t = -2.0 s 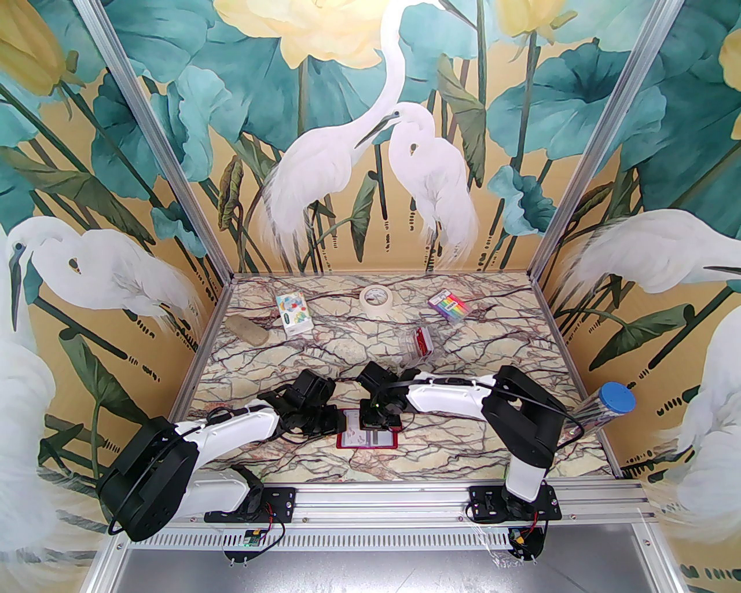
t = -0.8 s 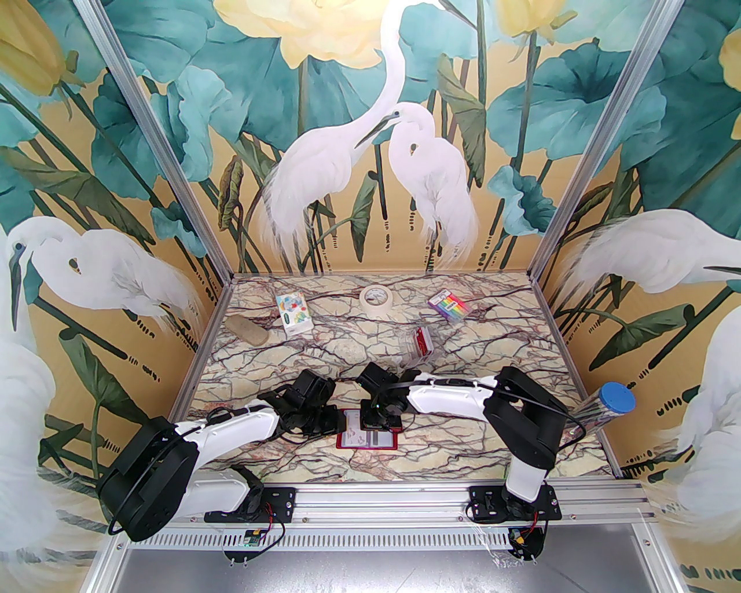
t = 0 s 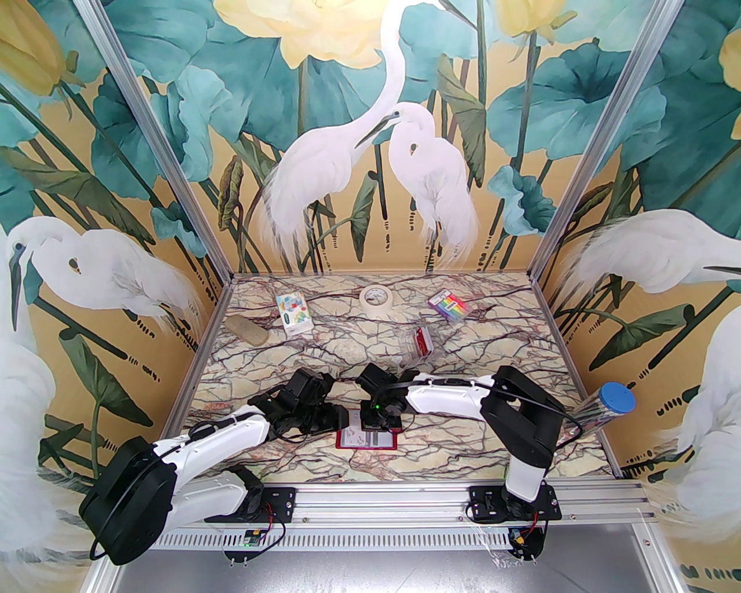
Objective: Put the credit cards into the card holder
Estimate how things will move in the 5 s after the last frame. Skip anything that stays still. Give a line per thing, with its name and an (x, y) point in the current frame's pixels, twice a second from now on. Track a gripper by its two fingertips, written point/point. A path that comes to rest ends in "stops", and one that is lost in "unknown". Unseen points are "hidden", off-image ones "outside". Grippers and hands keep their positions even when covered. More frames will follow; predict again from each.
left gripper: (347, 423)/(347, 415) (352, 424)/(352, 416) (352, 424)/(352, 416) (352, 424)/(352, 417) (356, 422)/(356, 415) (359, 420)/(359, 413) (369, 421)/(369, 414) (384, 417)/(384, 411) (384, 417)/(384, 412) (382, 419)/(382, 413) (379, 424)/(379, 418)
right gripper: (366, 426)/(366, 422) (366, 426)/(366, 422) (366, 426)/(366, 422) (366, 426)/(366, 422) (365, 423)/(365, 418) (365, 420)/(364, 414) (380, 409)/(378, 403) (391, 403)/(389, 397) (395, 407)/(394, 401) (394, 417)/(393, 411) (394, 422)/(393, 417)

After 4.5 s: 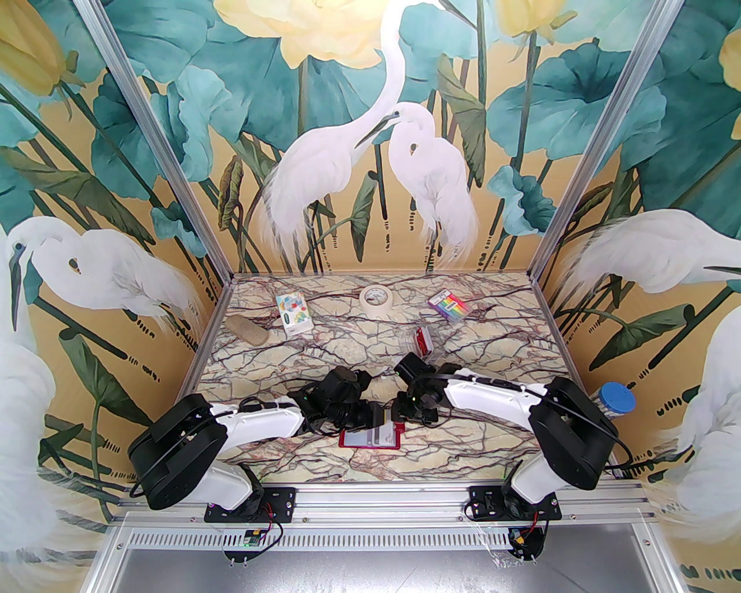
left gripper: (382, 419)/(382, 413) (379, 424)/(379, 418) (379, 424)/(379, 418) (383, 417)/(383, 411) (375, 412)/(375, 406) (356, 418)/(356, 412) (350, 426)/(350, 422) stops
right gripper: (394, 417)/(393, 411) (394, 422)/(393, 417) (402, 424)/(401, 419) (404, 404)/(402, 397) (416, 371)/(414, 365) (422, 357)/(417, 355) (422, 343)/(413, 345) (423, 341)/(415, 343) (424, 340)/(416, 342) (425, 338)/(418, 340) (428, 336)/(421, 338)

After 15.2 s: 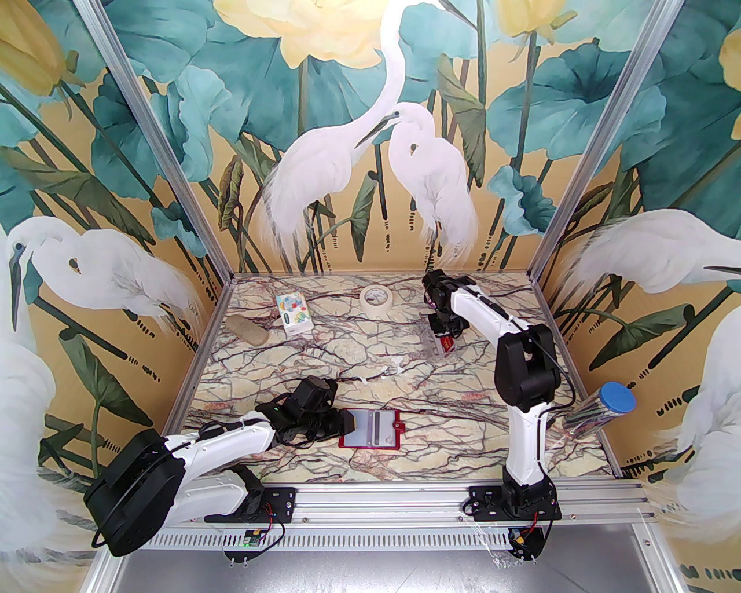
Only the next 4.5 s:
red VIP card: (445, 338) (443, 324) (423, 334) (387, 358) (379, 363) (377, 364) (378, 371) (379, 375) (379, 376) (382, 385)
left gripper: (353, 425)/(353, 420) (353, 425)/(353, 420) (360, 407)/(361, 400) (368, 388)/(370, 382) (370, 378)/(371, 372) (370, 375)/(372, 371) (370, 380)/(372, 378) (371, 384)/(372, 382) (372, 386)/(373, 382) (356, 390)/(356, 384)
right gripper: (443, 334)/(440, 335) (442, 324)/(439, 325) (427, 330)/(426, 327) (395, 358)/(393, 356) (388, 363)/(387, 361) (386, 366)/(384, 363) (386, 377)/(385, 374) (388, 379)/(387, 376) (388, 379)/(387, 377) (389, 386)/(388, 384)

